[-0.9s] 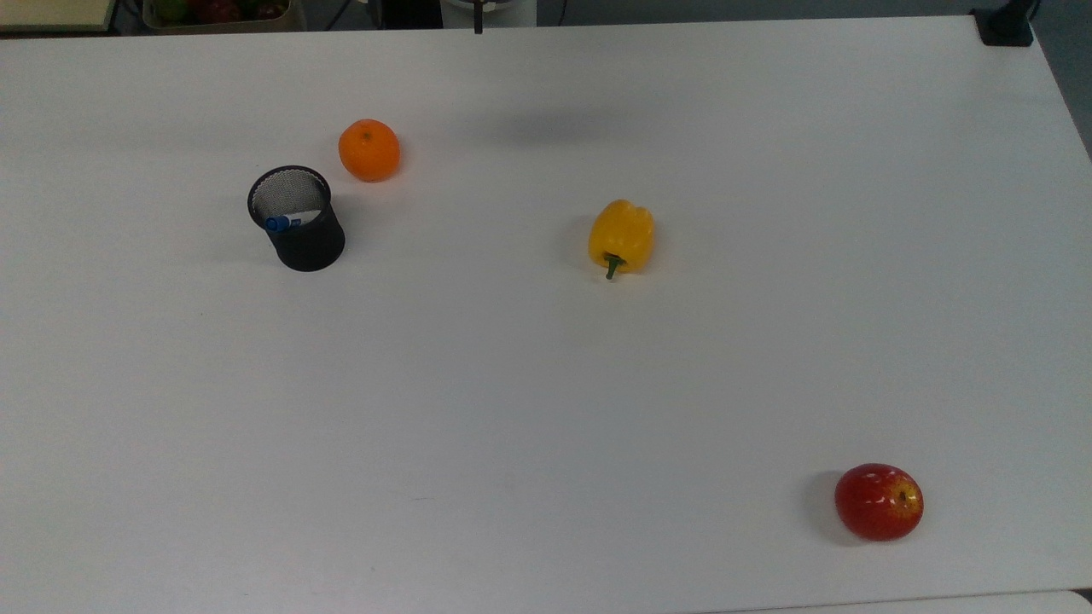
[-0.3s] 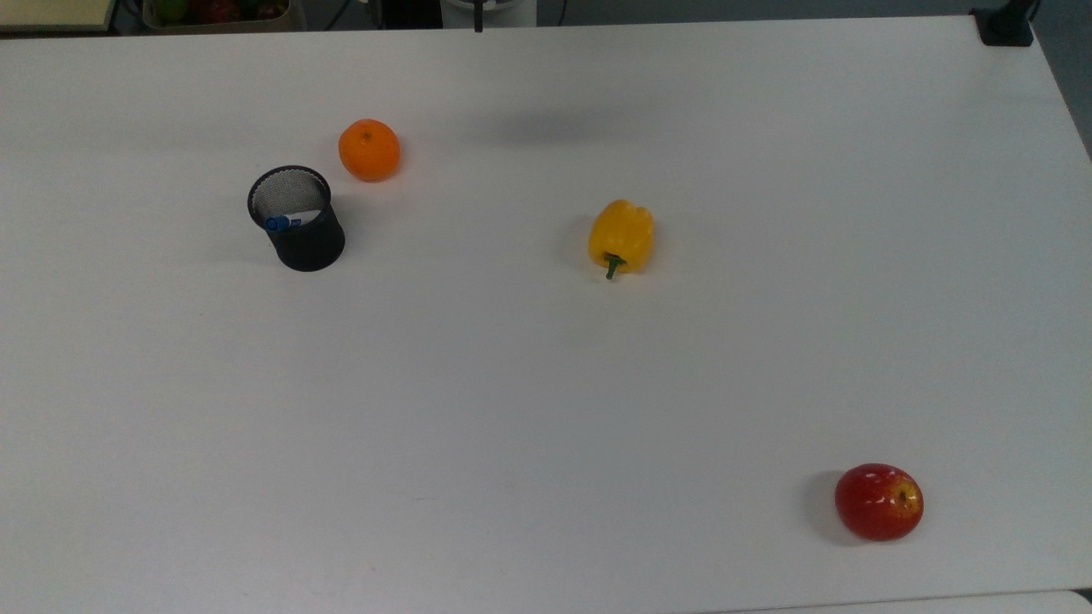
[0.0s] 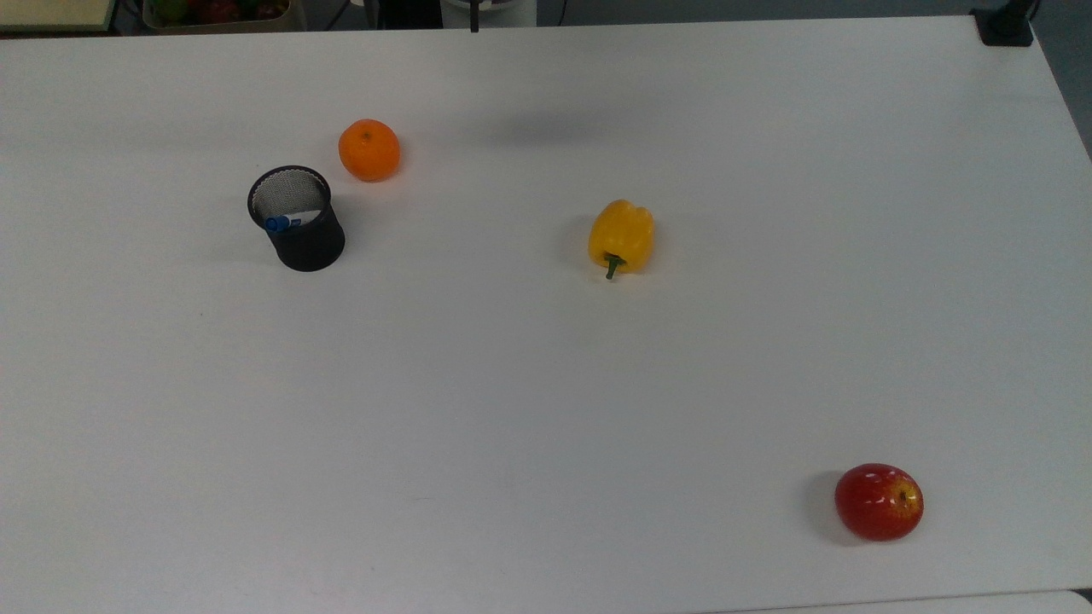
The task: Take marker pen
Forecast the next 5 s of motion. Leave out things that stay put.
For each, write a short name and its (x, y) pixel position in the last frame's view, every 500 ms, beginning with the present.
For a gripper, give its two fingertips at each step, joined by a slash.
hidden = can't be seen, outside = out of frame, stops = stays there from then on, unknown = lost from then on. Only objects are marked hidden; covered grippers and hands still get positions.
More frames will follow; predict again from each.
white marker pen with blue cap: (297, 220) (297, 220) (297, 220) (297, 220) (296, 220) (291, 219) (289, 217) (268, 205) (252, 169) (350, 132) (458, 94)
gripper: (378, 22)/(470, 25) (274, 31)/(365, 37) (224, 108)/(313, 119) (216, 183)/(295, 201) (243, 221)/(295, 237) (260, 229)/(286, 237) (266, 231)/(279, 235) (243, 215)/(258, 219) (200, 170)/(216, 175) (308, 152)/(324, 155) (462, 117)/(478, 118)

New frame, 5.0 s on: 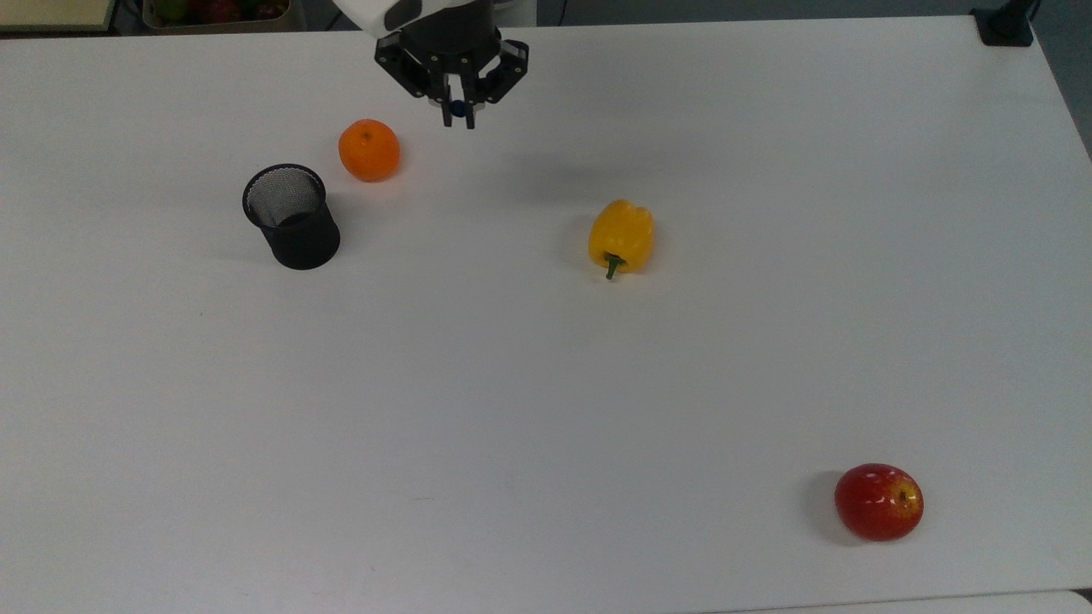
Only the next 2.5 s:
white marker pen with blue cap: (456, 92) (489, 123) (493, 187) (465, 225) (379, 218) (377, 218)
gripper: (454, 118)/(470, 119) (486, 152)/(501, 153) (493, 211)/(506, 211) (471, 207)/(528, 209) (461, 200)/(539, 203) (433, 81)/(521, 86)

